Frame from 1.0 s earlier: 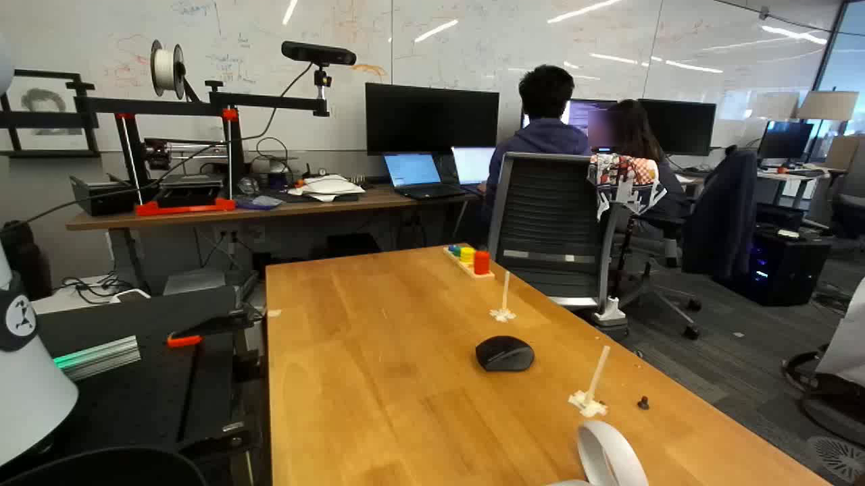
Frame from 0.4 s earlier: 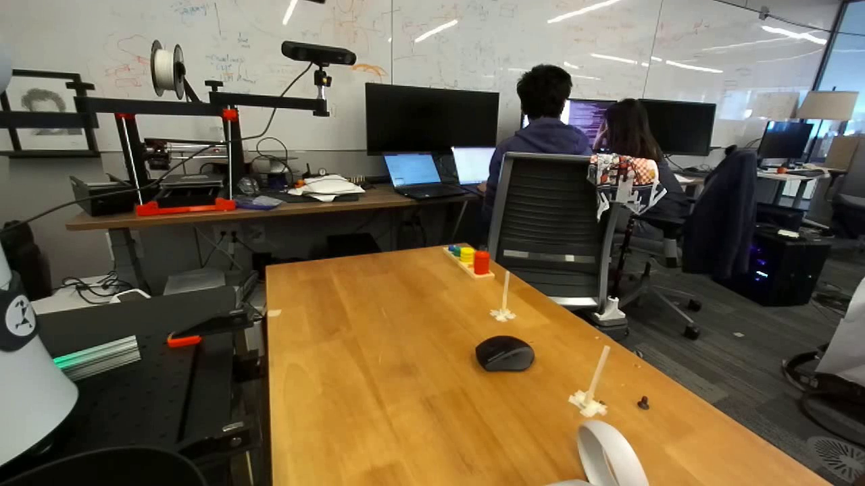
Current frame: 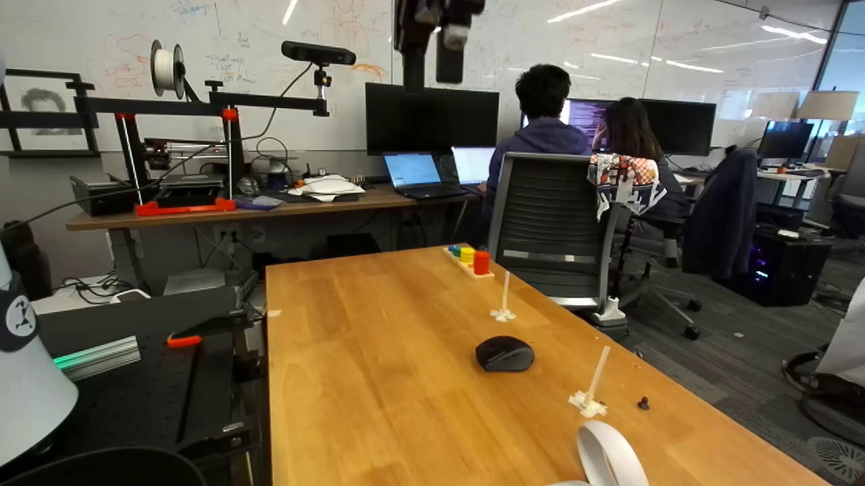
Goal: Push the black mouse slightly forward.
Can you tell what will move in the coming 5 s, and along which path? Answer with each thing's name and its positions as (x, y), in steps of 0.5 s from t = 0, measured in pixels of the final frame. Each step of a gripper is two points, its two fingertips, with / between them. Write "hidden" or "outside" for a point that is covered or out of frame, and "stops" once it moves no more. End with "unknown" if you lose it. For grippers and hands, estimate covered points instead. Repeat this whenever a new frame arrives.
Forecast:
gripper: (448, 79)/(414, 92) (474, 202)/(440, 194) (482, 274)/(449, 261) (468, 312)/(448, 304) (479, 336)/(475, 336) (489, 356)/(484, 355) (492, 357)/(488, 356) (484, 343)/(480, 342) (484, 270)/(480, 269) (473, 213)/(467, 212) (458, 173)/(450, 171)

